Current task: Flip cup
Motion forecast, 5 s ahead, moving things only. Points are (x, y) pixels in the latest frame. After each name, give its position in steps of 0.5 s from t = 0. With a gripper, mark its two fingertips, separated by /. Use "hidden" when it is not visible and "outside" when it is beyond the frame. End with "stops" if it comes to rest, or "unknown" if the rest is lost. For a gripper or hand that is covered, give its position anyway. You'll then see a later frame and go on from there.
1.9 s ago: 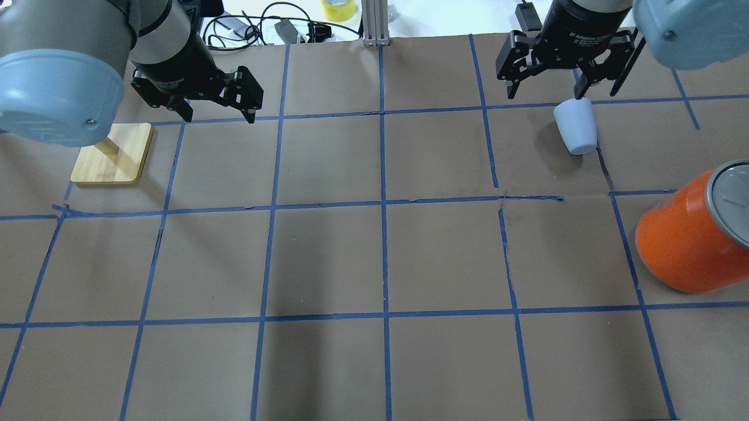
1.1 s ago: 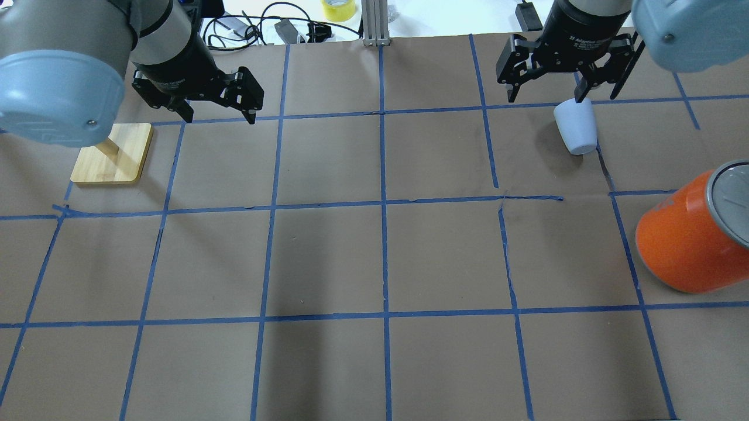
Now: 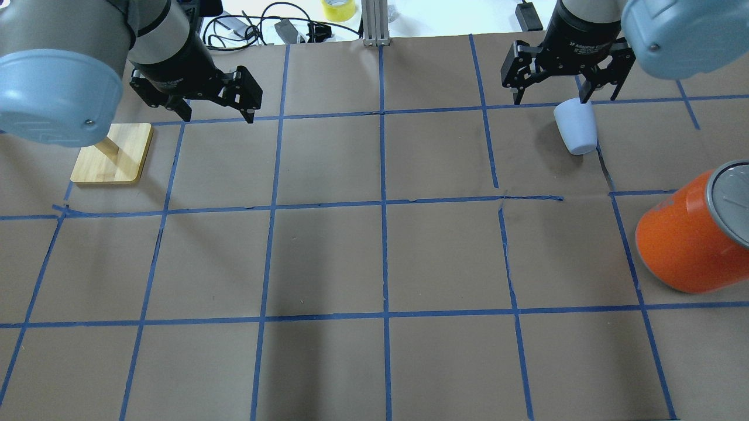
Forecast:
pale blue cup: (576, 125) (576, 125) (576, 125) (576, 125) (576, 125) (576, 124) (573, 116) (489, 103) (418, 124) (349, 149) (337, 166)
robot's right gripper: (518, 100)/(579, 99) (539, 103)/(594, 104) (553, 102)/(601, 100) (550, 121)/(593, 117) (557, 134)/(598, 127) (558, 136)/(597, 129) (557, 122)/(589, 115) (483, 109)/(514, 94) (400, 134)/(421, 108) (351, 167)/(354, 134) (338, 183)/(335, 151)

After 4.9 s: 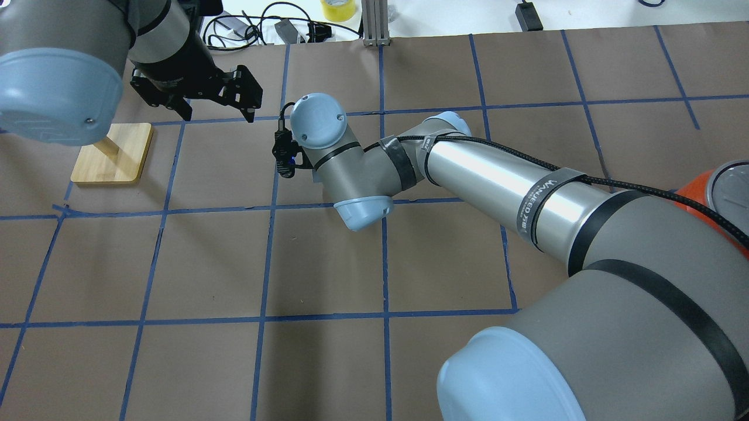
robot's left gripper: (193, 117)/(250, 117) (193, 116)/(250, 117) (193, 116)/(250, 117) (193, 116)/(250, 117) (192, 116)/(249, 116) (194, 117)/(251, 117) (225, 124)/(276, 121) (273, 144)/(315, 138) (297, 152)/(332, 142) (312, 166)/(341, 155) (324, 169)/(344, 159)
robot's right gripper: (339, 181)/(336, 149) (339, 190)/(335, 159) (338, 194)/(334, 157) (336, 183)/(332, 144) (371, 147)/(380, 106) (436, 110)/(468, 78) (481, 89)/(534, 80) (508, 91)/(565, 87) (515, 109)/(575, 105) (523, 126)/(583, 120) (516, 126)/(575, 123)

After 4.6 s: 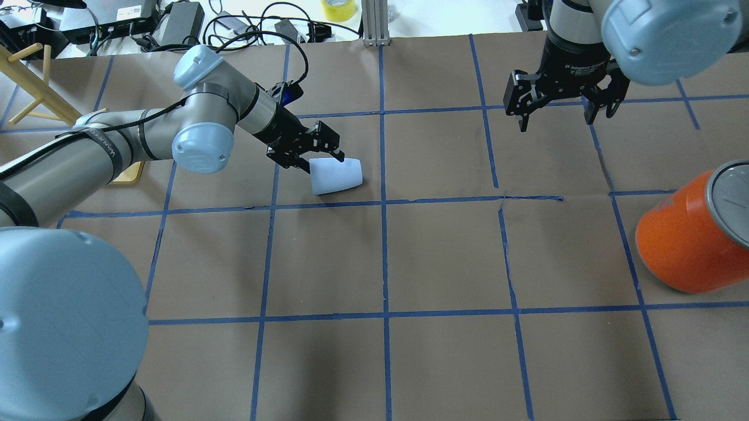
pale blue cup: (335, 175) (335, 172) (328, 154) (276, 124) (229, 115) (216, 131) (215, 137) stops
robot's left gripper: (314, 169)/(342, 158) (328, 164)/(343, 156) (334, 138)/(336, 137) (284, 100)/(286, 99) (239, 104)/(242, 104) (226, 123)/(228, 123) (218, 124)/(234, 125) (192, 105)/(239, 108) (183, 106)/(241, 107) (190, 133)/(250, 133) (197, 121)/(255, 121)
robot's right gripper: (524, 127)/(584, 120) (514, 125)/(573, 123) (514, 127)/(574, 125) (515, 128)/(577, 126) (516, 138)/(577, 136) (517, 145)/(578, 143) (517, 147)/(578, 144) (517, 148)/(577, 145) (517, 148)/(577, 145) (518, 148)/(579, 145) (521, 145)/(584, 142)

